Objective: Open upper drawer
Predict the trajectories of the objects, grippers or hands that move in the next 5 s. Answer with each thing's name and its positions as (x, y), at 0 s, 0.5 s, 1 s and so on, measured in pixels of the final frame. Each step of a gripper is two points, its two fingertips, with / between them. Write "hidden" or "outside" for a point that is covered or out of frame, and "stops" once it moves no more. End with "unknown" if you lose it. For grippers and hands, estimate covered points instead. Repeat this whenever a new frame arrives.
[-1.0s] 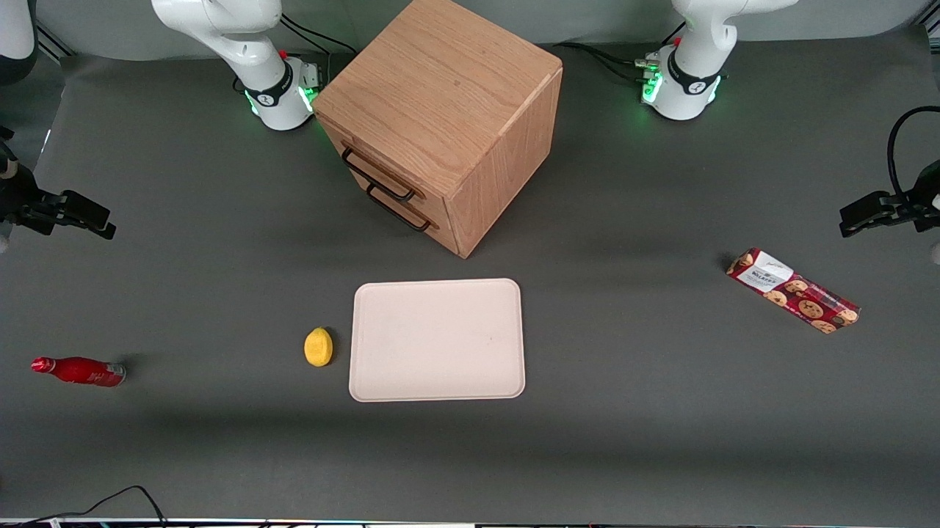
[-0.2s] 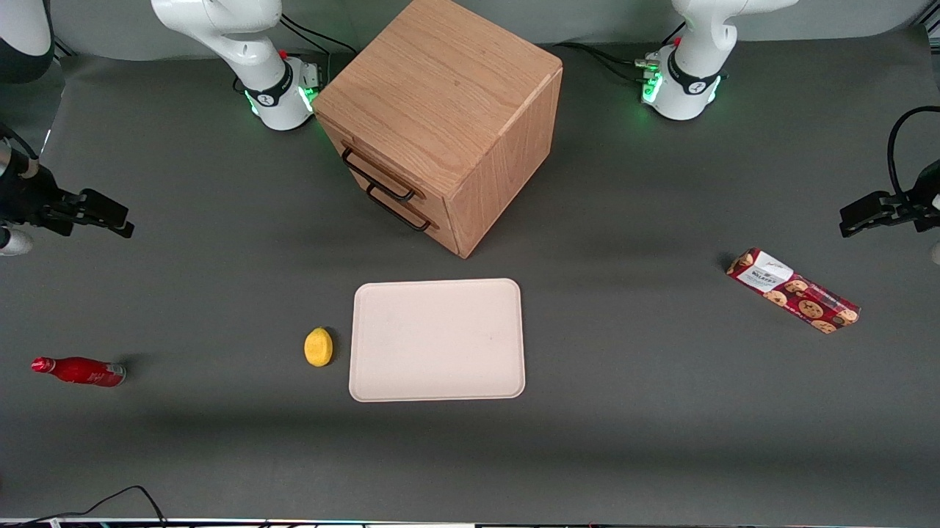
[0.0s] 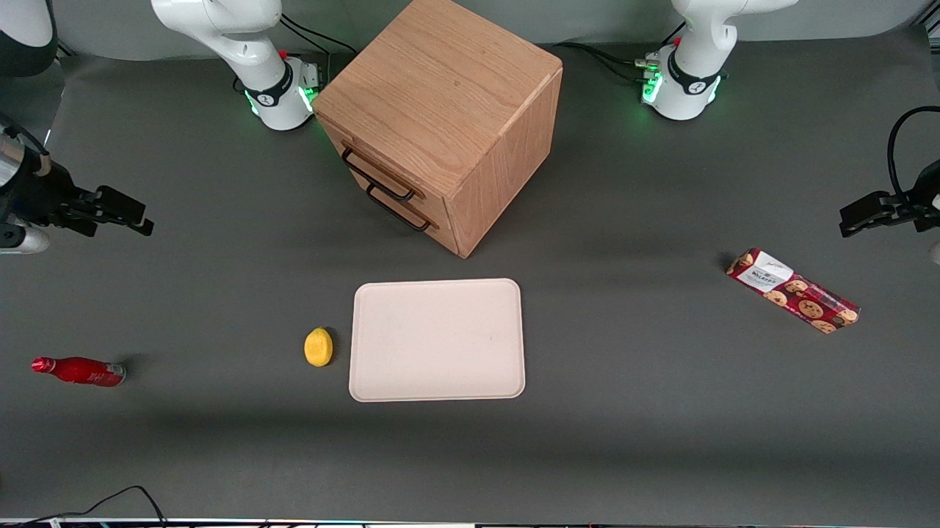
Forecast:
upper wooden drawer with black handle: (425, 133) (425, 133) (425, 133) (425, 133) (425, 133) (425, 133) (425, 133) (423, 135) (415, 144) (403, 157) (390, 171)
gripper: (98, 232)/(150, 231) (184, 231)/(234, 207) (275, 222)/(315, 188) (321, 221)/(353, 185) (343, 213)/(372, 178) (353, 208)/(380, 173) (355, 212)/(382, 178) (356, 217)/(383, 183) (347, 228)/(375, 194) (328, 244)/(358, 211) (308, 260)/(341, 228)

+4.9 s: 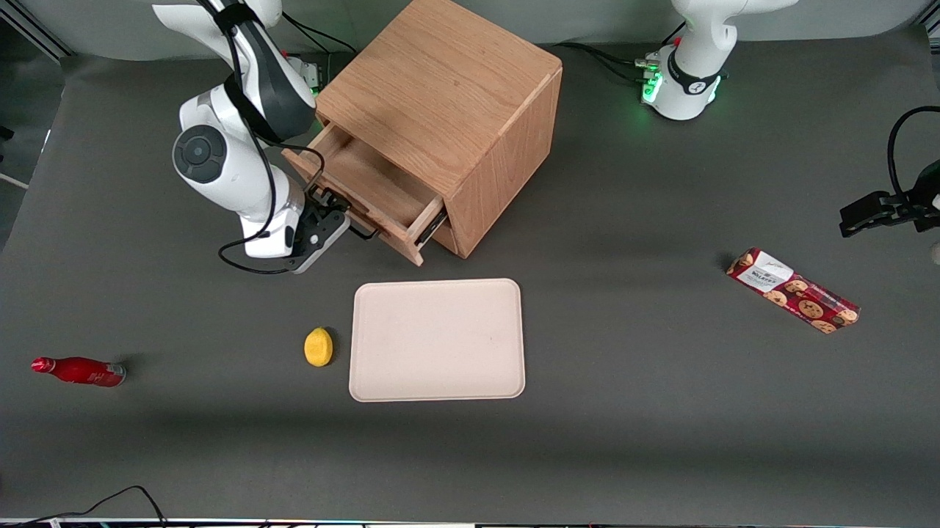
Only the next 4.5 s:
upper wooden drawer with black handle: (394, 167) (380, 182) (365, 198) (355, 210) (348, 219) stops
gripper: (315, 254)/(347, 223) (295, 273)/(329, 242) (277, 291)/(313, 261) (263, 304)/(301, 275) (250, 316)/(289, 287) (249, 317)/(288, 288) (227, 307)/(268, 277) (132, 270)/(188, 252) (37, 204)/(91, 201) (58, 202)/(112, 204)

